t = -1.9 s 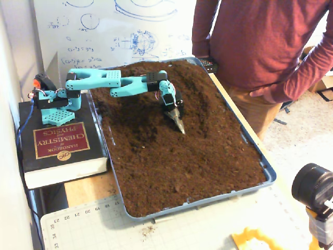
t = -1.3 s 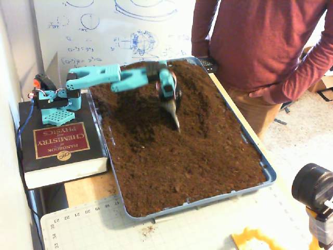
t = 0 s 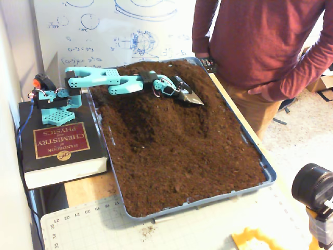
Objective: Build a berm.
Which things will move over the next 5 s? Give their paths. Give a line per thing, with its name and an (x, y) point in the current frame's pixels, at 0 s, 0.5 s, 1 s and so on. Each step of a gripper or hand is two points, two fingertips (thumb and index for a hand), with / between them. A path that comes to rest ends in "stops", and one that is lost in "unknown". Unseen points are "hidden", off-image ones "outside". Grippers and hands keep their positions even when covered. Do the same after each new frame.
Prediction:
gripper with metal scoop: (202, 105)/(203, 104) (193, 107)/(194, 106) (181, 108)/(182, 107) (175, 106)/(176, 105) (181, 93)/(182, 92) (179, 90)/(180, 89) (174, 92)/(175, 91) (169, 94)/(170, 93) (186, 87)/(188, 86) (194, 96)/(195, 95) (190, 106)/(191, 105)
hand on the left: (213, 64)/(206, 69) (213, 64)/(206, 69) (213, 64)/(206, 69) (213, 64)/(206, 69) (213, 64)/(206, 69) (216, 69)/(208, 72) (220, 76)/(212, 76) (224, 83)/(215, 79) (223, 79)/(214, 77) (220, 75)/(213, 75) (218, 74)/(211, 74)
hand on the right: (248, 92)/(252, 104) (249, 92)/(253, 104) (248, 93)/(252, 105) (248, 93)/(252, 105) (249, 93)/(253, 104) (253, 92)/(258, 103) (259, 90)/(264, 101) (265, 89)/(270, 100) (262, 88)/(268, 99) (258, 87)/(265, 99) (256, 87)/(262, 99)

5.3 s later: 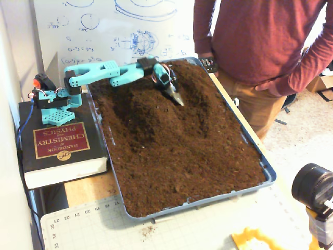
gripper with metal scoop: (183, 106)/(184, 105) (172, 101)/(173, 100) (200, 104)/(202, 103) (198, 125)/(199, 124) (174, 121)/(175, 120) (163, 112)/(164, 111) (151, 103)/(152, 102) (140, 93)/(141, 92) (135, 103)/(137, 102) (131, 112)/(132, 111) (126, 122)/(128, 121)
hand on the left: (217, 76)/(211, 74) (221, 79)/(213, 77) (227, 78)/(218, 80) (225, 77)/(216, 79) (221, 73)/(213, 74) (218, 71)/(211, 73) (216, 68)/(209, 71) (213, 65)/(207, 70) stops
hand on the right: (255, 89)/(262, 99) (265, 88)/(270, 98) (273, 84)/(280, 91) (269, 84)/(275, 93) (261, 91)/(267, 101) (257, 93)/(263, 103) (253, 95)/(258, 106) (249, 97)/(254, 108) stops

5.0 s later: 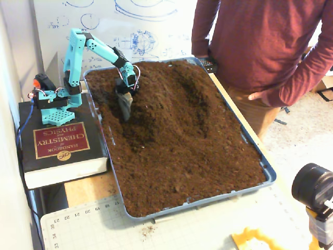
gripper with metal scoop: (126, 122)/(128, 121) (131, 114)/(132, 113) (135, 106)/(137, 105) (139, 98)/(141, 97) (131, 108)/(132, 107) (123, 118)/(124, 117) (132, 119)/(133, 118) (130, 126)/(131, 124) (120, 142)/(122, 141) (134, 144)/(136, 143) (141, 144)/(143, 142)

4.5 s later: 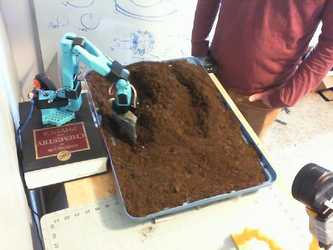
gripper with metal scoop: (134, 144)/(136, 143) (141, 144)/(143, 142) (148, 143)/(149, 142) (157, 140)/(159, 139) (165, 129)/(167, 128) (159, 119)/(160, 118) (152, 116)/(153, 115) (139, 122)/(140, 121) (132, 131)/(133, 129) (143, 131)/(145, 130) (150, 128)/(151, 127)

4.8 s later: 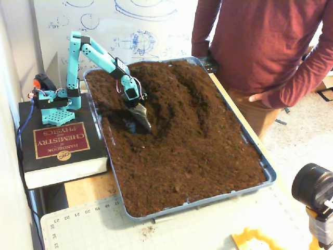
gripper with metal scoop: (150, 132)/(151, 131) (149, 122)/(151, 121) (149, 112)/(150, 111) (152, 99)/(153, 98) (159, 86)/(160, 85) (171, 79)/(172, 78) (186, 75)/(188, 74) (202, 71)/(203, 70) (204, 91)/(205, 90) (198, 100)/(199, 99) (192, 104)/(193, 102)

